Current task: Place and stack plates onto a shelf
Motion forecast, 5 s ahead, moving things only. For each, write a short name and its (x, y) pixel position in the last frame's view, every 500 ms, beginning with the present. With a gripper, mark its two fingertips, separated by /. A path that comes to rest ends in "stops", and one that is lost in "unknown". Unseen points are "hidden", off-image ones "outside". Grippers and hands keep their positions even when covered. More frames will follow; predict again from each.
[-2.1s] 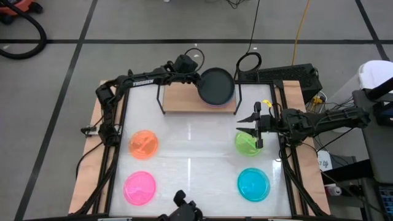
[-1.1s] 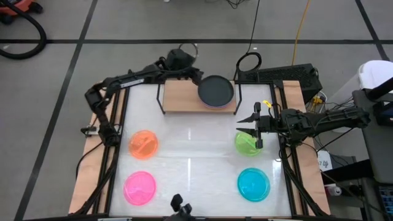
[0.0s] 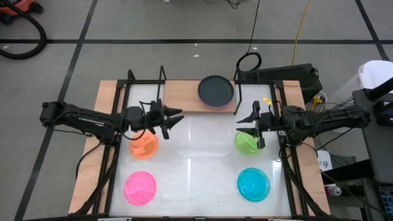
green plate: (249, 143) (249, 143) (249, 143) (249, 143) (248, 143) (243, 142) (237, 140) (231, 138) (221, 133) (209, 131) (209, 132)
robot's left gripper: (183, 110)/(184, 116) (182, 111)/(184, 117) (183, 112)/(184, 118) (183, 114)/(184, 120) (183, 114)/(184, 120) (183, 114)/(184, 120) (183, 114)/(184, 119) (183, 113)/(184, 118) (182, 112)/(184, 118) (181, 117)/(182, 124) (182, 121)/(183, 128)
robot's right gripper: (237, 128)/(237, 123) (246, 130)/(247, 125) (248, 132)/(249, 128) (247, 128)/(248, 125) (246, 129)/(248, 126) (247, 128)/(248, 128) (242, 125)/(242, 125) (236, 126)/(236, 126) (225, 119)/(225, 119) (205, 110)/(205, 110) (210, 134)/(210, 132)

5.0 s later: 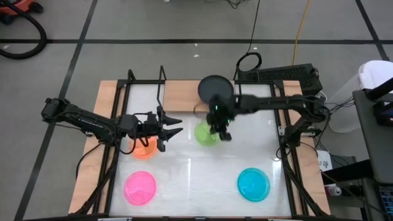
green plate: (209, 132) (209, 132) (208, 132) (204, 131) (200, 131) (194, 119) (188, 107) (183, 98) stops
robot's left gripper: (182, 121)/(183, 128) (182, 121)/(183, 128) (182, 120)/(183, 127) (182, 118)/(183, 125) (181, 117)/(183, 123) (179, 110)/(181, 117) (179, 109)/(181, 116) (179, 109)/(181, 116) (179, 110)/(182, 117) (179, 119)/(181, 126) (169, 133)/(172, 139)
robot's right gripper: (210, 134)/(210, 132) (215, 148)/(212, 141) (219, 143)/(217, 137) (218, 135)/(218, 135) (206, 142)/(206, 142) (190, 112)/(190, 112) (183, 107)/(183, 107) (181, 107)/(181, 106) (180, 109)/(181, 104) (202, 123)/(202, 117) (230, 121)/(231, 115)

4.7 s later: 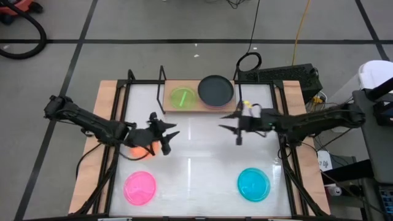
orange plate: (143, 145) (143, 145) (143, 145) (143, 145) (147, 144) (160, 139) (180, 111) (182, 97) stops
robot's left gripper: (177, 124)/(180, 131) (166, 143)/(168, 149) (155, 155)/(158, 161) (151, 153)/(154, 159) (147, 151)/(150, 155) (163, 153)/(163, 153) (177, 118)/(177, 118) (183, 105)/(183, 105) (181, 101)/(182, 105) (180, 98)/(182, 106) (177, 91)/(181, 98)
robot's right gripper: (218, 124)/(218, 118) (230, 121)/(231, 115) (229, 123)/(230, 117) stops

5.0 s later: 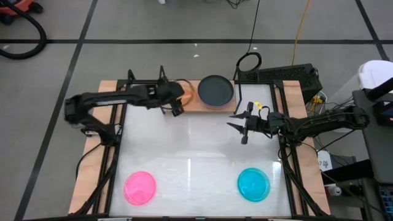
blue plate: (254, 185) (254, 185) (254, 185) (254, 185) (254, 185) (254, 185) (248, 185) (241, 184) stops
robot's left gripper: (177, 91)/(181, 98) (172, 104)/(176, 112) (171, 108)/(174, 115) (171, 109)/(174, 116) stops
robot's right gripper: (227, 122)/(228, 117) (227, 122)/(228, 117) (226, 114)/(228, 109) (237, 144)/(236, 140) (250, 163)/(248, 159) (248, 170)/(247, 166) (243, 169)/(243, 169) (221, 144)/(221, 144) (237, 168)/(236, 165) (241, 170)/(240, 164) (241, 174)/(241, 170)

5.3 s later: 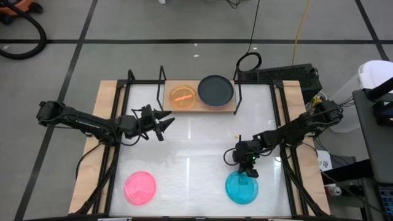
blue plate: (242, 187) (224, 149) (207, 110) (193, 88) (186, 91) (182, 95) stops
robot's left gripper: (172, 112)/(175, 118) (172, 112)/(175, 118) (172, 111)/(175, 117) (171, 110)/(175, 116) (171, 109)/(175, 116) (171, 109)/(175, 116) (172, 111)/(175, 117) (182, 127)/(185, 136) (162, 155)/(163, 162) (152, 167)/(151, 176) (152, 172)/(152, 180)
robot's right gripper: (241, 172)/(241, 171) (235, 167)/(235, 167) (210, 122)/(210, 122) (199, 72)/(199, 72) (190, 81)/(190, 81) (190, 83)/(190, 82) (191, 79)/(193, 74) (215, 109)/(216, 103) (232, 121)/(233, 115) stops

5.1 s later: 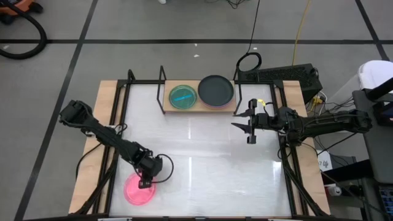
pink plate: (139, 188) (142, 187) (154, 173) (173, 120) (188, 88) (184, 95) (179, 99) stops
robot's left gripper: (152, 173)/(152, 181) (149, 176)/(149, 178) (158, 160)/(158, 160) (173, 97)/(173, 97) (174, 82)/(174, 82) (172, 86)/(172, 87) (171, 82)/(174, 85) (182, 103)/(183, 107) (178, 118)/(178, 122) (178, 109)/(179, 112) (179, 95)/(181, 99)
robot's right gripper: (232, 122)/(232, 116) (232, 120)/(232, 114) (232, 119)/(233, 113) (232, 119)/(233, 113) (232, 120)/(232, 113) (232, 120)/(232, 113) (232, 119)/(232, 112) (231, 119)/(232, 113) (231, 119)/(232, 113) (231, 119)/(232, 113) (243, 108)/(245, 103)

